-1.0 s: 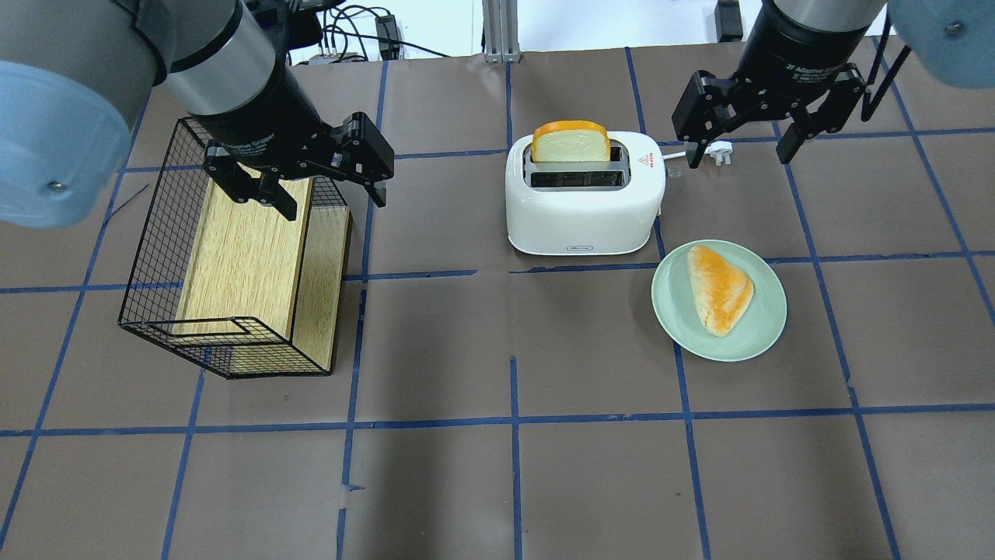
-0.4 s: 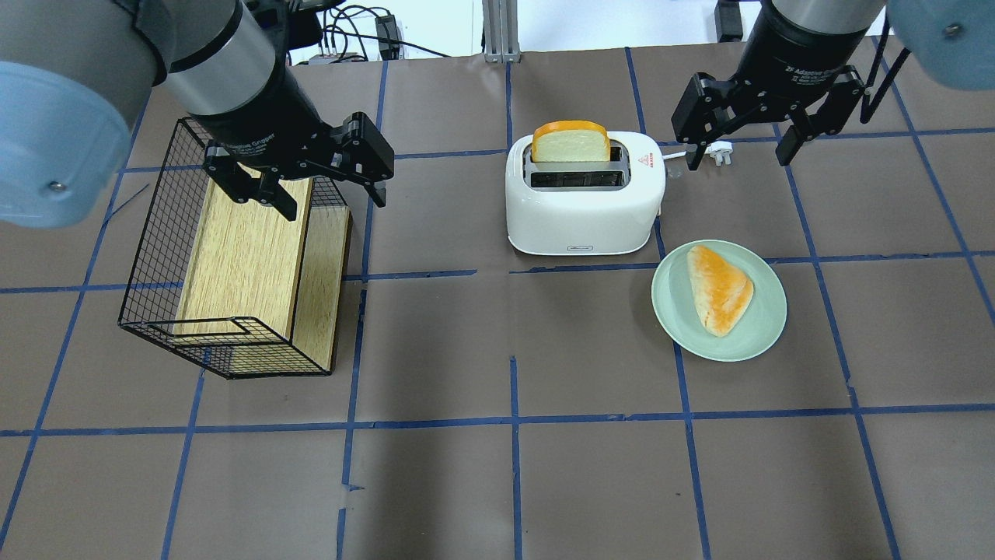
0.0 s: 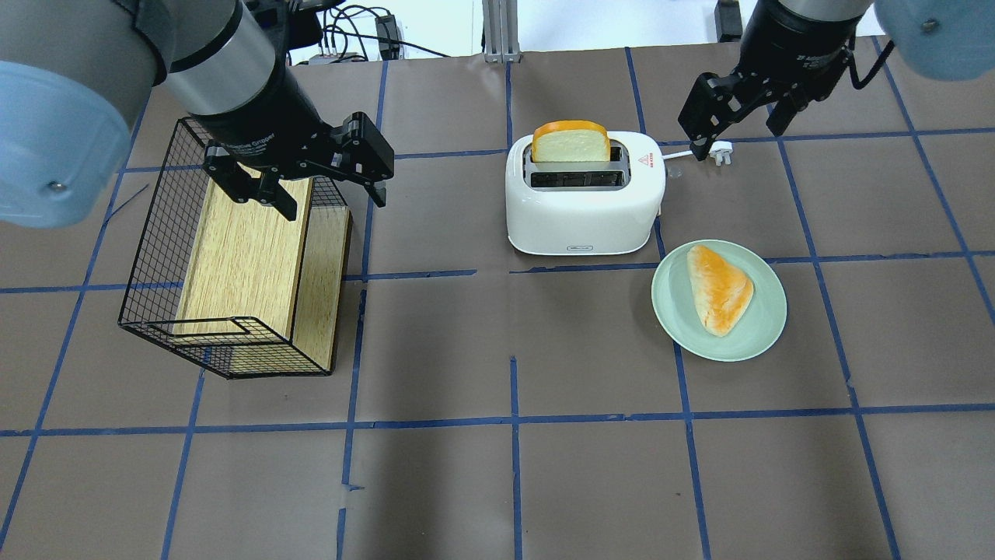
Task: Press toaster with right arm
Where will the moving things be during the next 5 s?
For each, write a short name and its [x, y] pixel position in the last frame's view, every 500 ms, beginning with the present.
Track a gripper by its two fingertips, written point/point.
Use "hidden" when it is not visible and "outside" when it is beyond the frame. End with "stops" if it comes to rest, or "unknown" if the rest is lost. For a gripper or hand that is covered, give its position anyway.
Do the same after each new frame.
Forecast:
right gripper: [701, 159]/[776, 134] [707, 118]/[722, 101] [694, 126]/[700, 112] [675, 167]/[683, 151] [676, 168]/[684, 154] [676, 174]/[683, 160] [674, 183]/[682, 169] [673, 192]/[681, 178] stops

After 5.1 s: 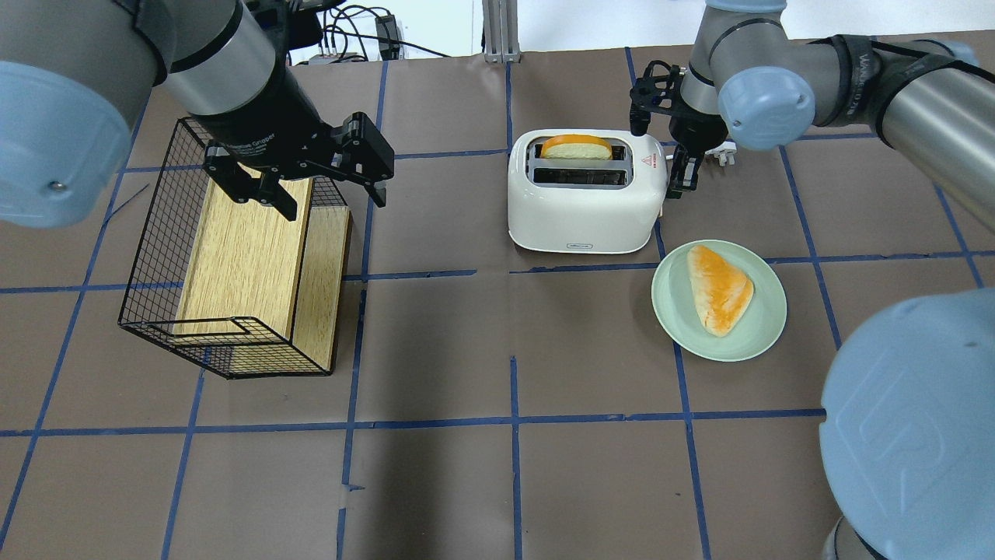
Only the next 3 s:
right gripper: [673, 198]/[681, 184] [673, 198]/[681, 184] [675, 192]/[683, 178] [678, 184]/[686, 170] [692, 177]/[707, 158] [705, 196]/[756, 170] [706, 213]/[782, 187]

